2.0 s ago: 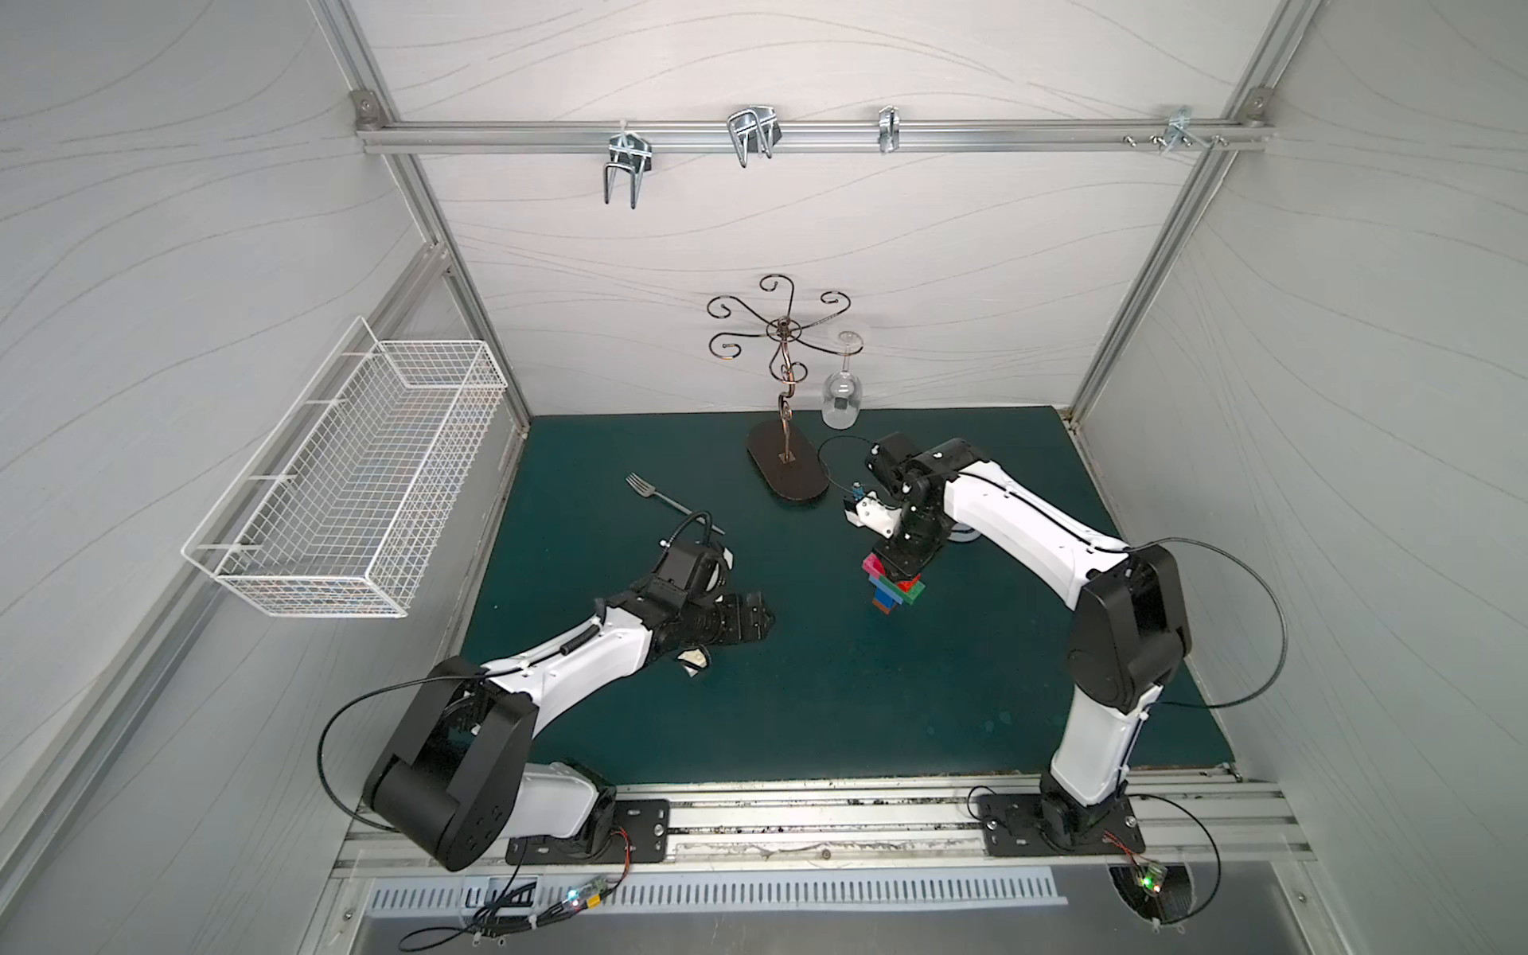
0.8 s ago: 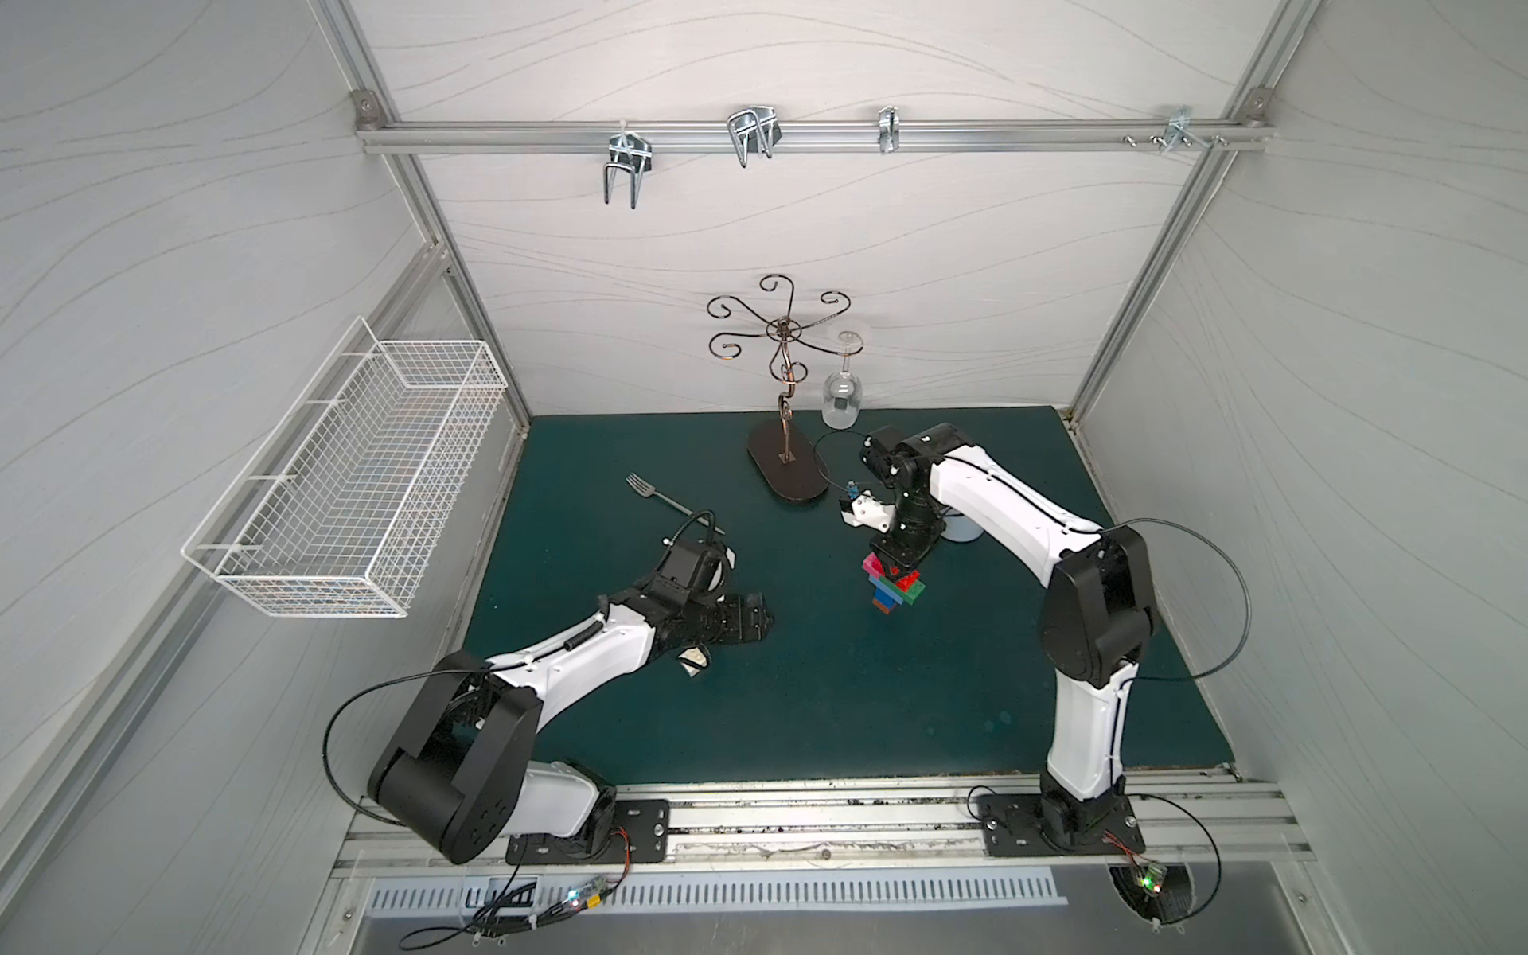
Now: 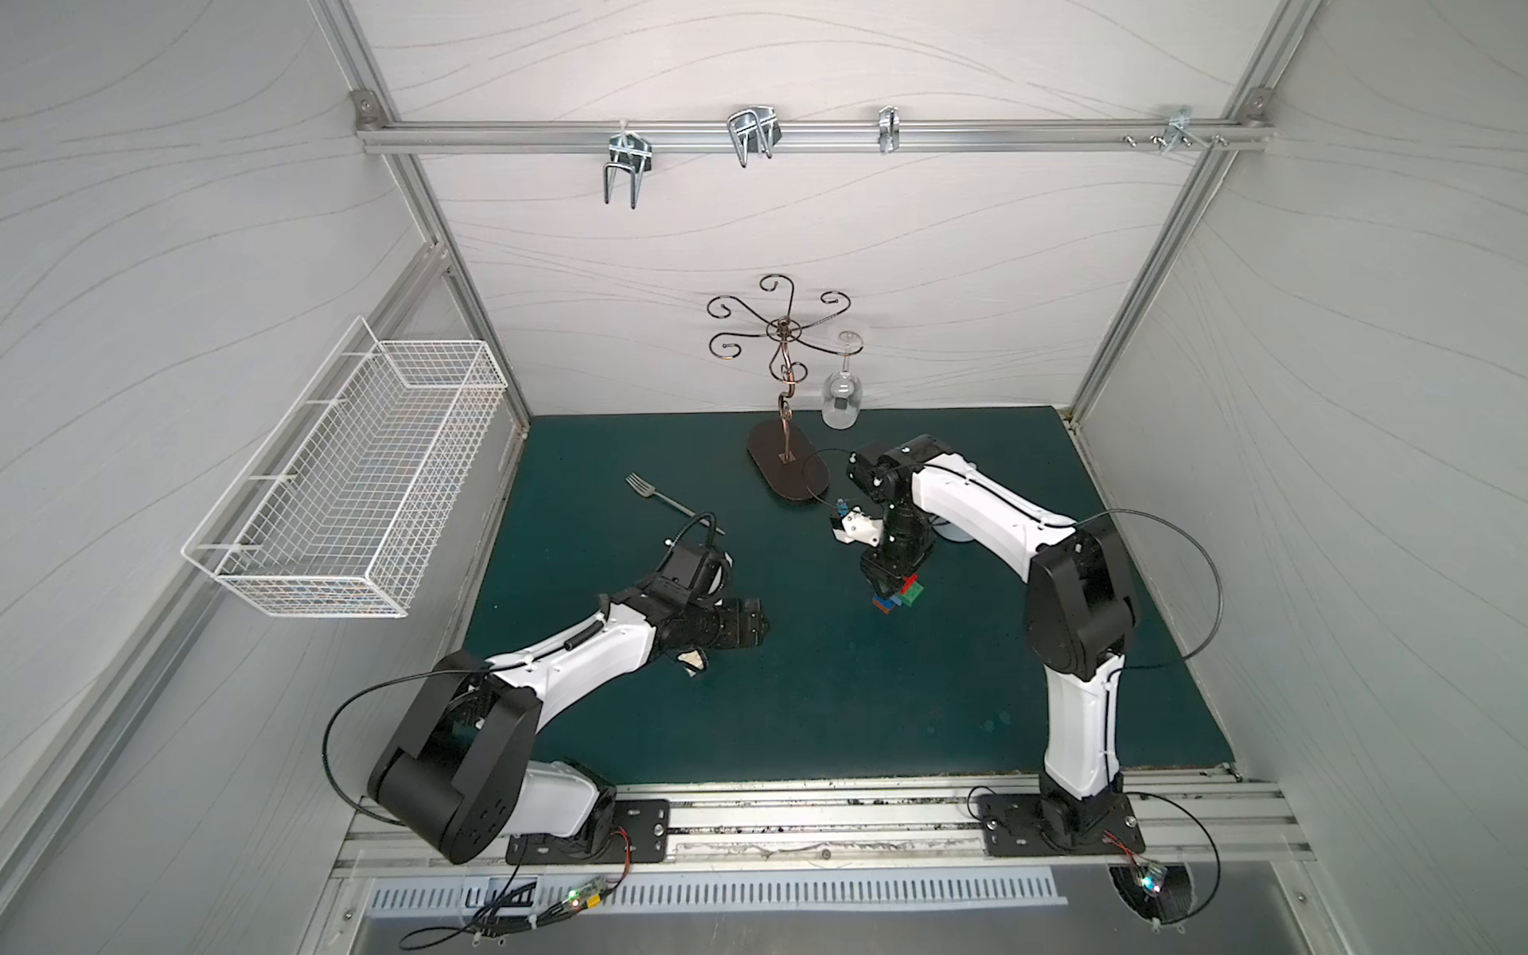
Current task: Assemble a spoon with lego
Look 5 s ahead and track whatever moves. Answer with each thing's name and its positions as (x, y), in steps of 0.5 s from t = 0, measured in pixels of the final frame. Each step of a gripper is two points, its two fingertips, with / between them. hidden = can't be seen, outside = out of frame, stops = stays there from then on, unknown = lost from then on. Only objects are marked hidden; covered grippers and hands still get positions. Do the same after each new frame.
small white lego brick: (692, 661) (692, 661) (692, 661) (692, 661) (686, 661) (725, 638) (755, 628) stops
left gripper: (766, 618)/(764, 635) (741, 622)/(738, 645) (723, 642)/(695, 655) (714, 658)/(670, 660) (701, 663)/(668, 663) (741, 640)/(710, 640) (774, 627)/(738, 627) (708, 602)/(666, 622) (677, 608)/(632, 636) stops
right gripper: (879, 580)/(893, 590) (873, 572)/(890, 583) (867, 561)/(885, 573) (865, 553)/(887, 566) (867, 549)/(891, 563) (873, 537)/(899, 553) (878, 532)/(904, 549) (818, 565)/(848, 583) (757, 608)/(788, 621) (745, 616)/(778, 628) (749, 621)/(777, 632)

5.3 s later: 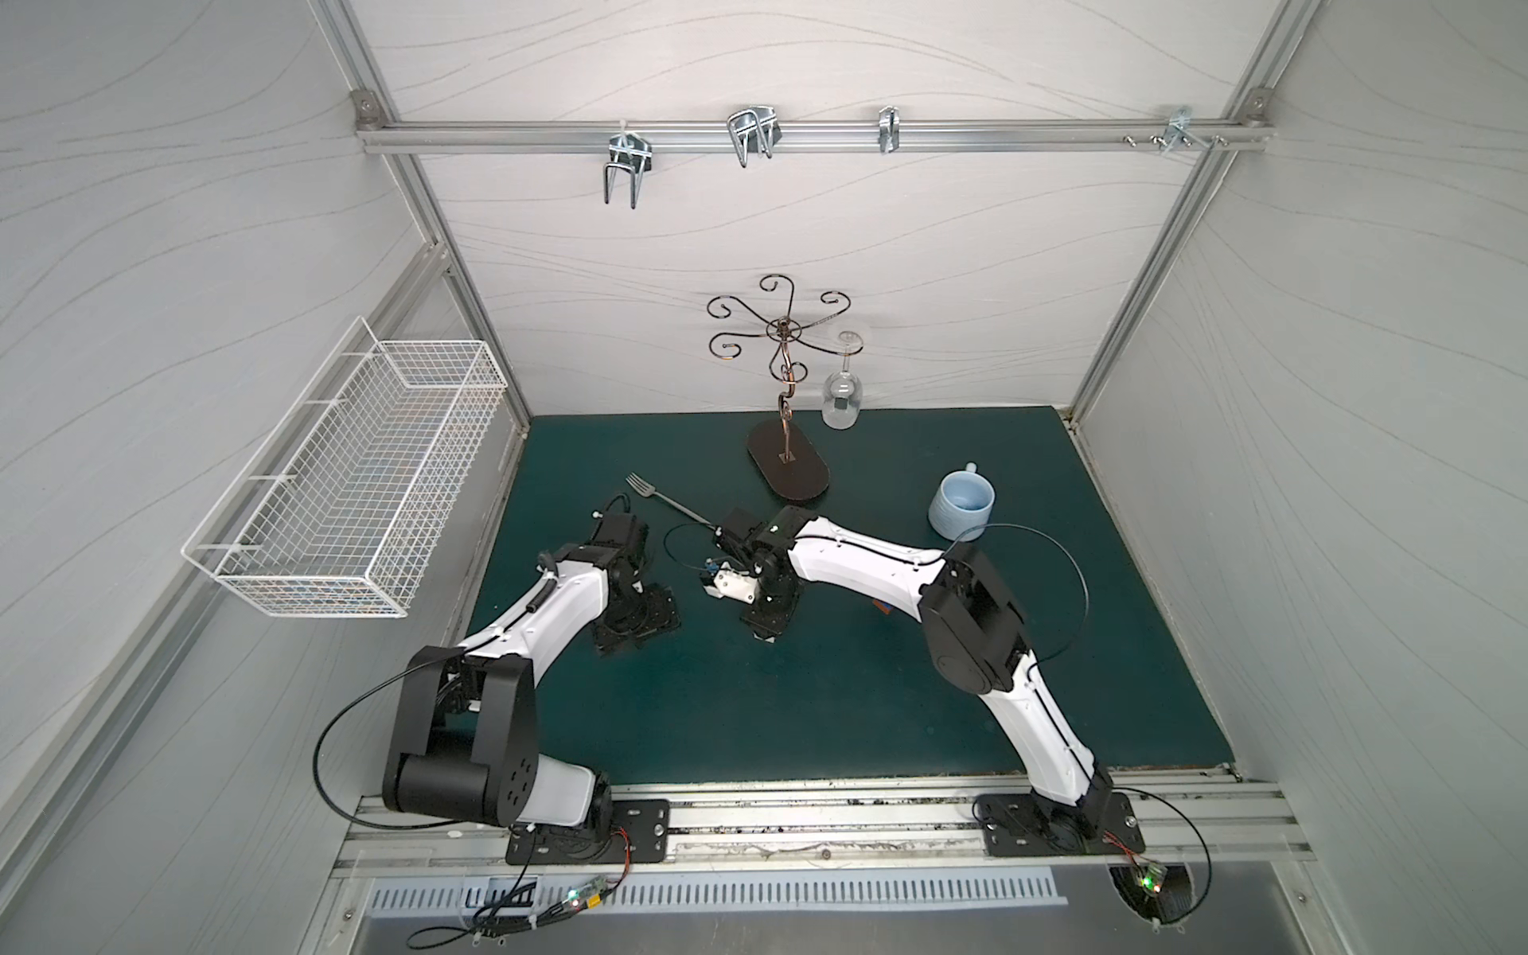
multicolored lego assembly: (893, 583) (893, 583) (893, 583) (893, 583) (893, 583) (893, 583) (893, 583) (893, 583) (893, 583) (889, 581) (828, 573)
small white lego brick: (764, 628) (769, 628) (835, 593) (898, 561) (898, 563) (898, 565) (898, 566) (898, 566) (898, 566) hidden hidden
left gripper: (676, 618)/(630, 645) (683, 621)/(637, 645) (735, 618)/(708, 641) (783, 616)/(773, 637) (783, 617)/(773, 639) (783, 620)/(773, 640) (783, 621)/(773, 640) (783, 621)/(773, 640) (783, 621)/(773, 640) (783, 621)/(773, 640) (764, 592)/(758, 611)
right gripper: (752, 626)/(776, 635) (757, 623)/(781, 633) (825, 589)/(847, 599) (888, 557)/(910, 569) (888, 559)/(910, 571) (887, 560)/(908, 572) (886, 561)/(907, 573) (882, 565)/(904, 577) (876, 572)/(897, 584) (871, 573)/(893, 587) (820, 565)/(836, 579)

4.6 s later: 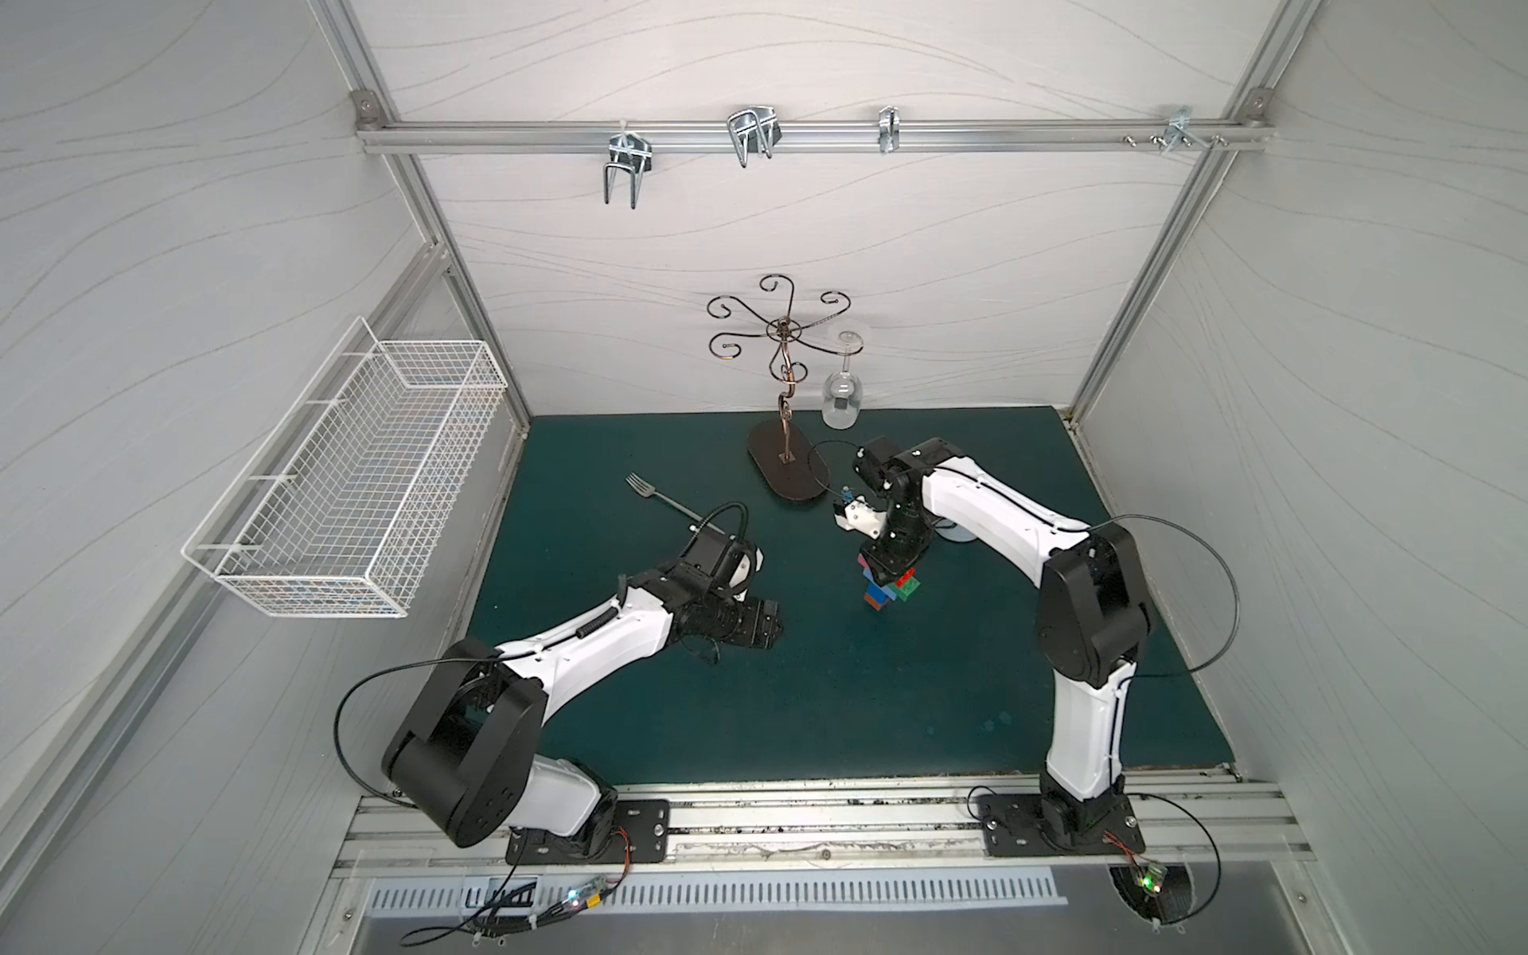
multicolored lego assembly: (886, 580) (814, 571) (767, 568) (762, 575) (762, 584) (769, 581) (773, 580) (788, 592) stops
left gripper: (783, 621)/(773, 640) (759, 585)/(754, 604) (746, 565)/(744, 583) (749, 570)/(747, 584) (750, 576)/(747, 593) (752, 555)/(736, 575) (766, 516)/(750, 535) (812, 568)/(790, 592) (754, 564)/(741, 589) (696, 560)/(691, 585) (649, 556)/(652, 583)
right gripper: (869, 571)/(891, 585) (808, 563)/(822, 577) (767, 561)/(777, 576) (762, 568)/(771, 583) (758, 559)/(783, 585) (766, 541)/(795, 566) (807, 532)/(831, 549) (857, 497)/(864, 516) (898, 514)/(903, 534) (939, 531)/(943, 553) (972, 544)/(974, 568)

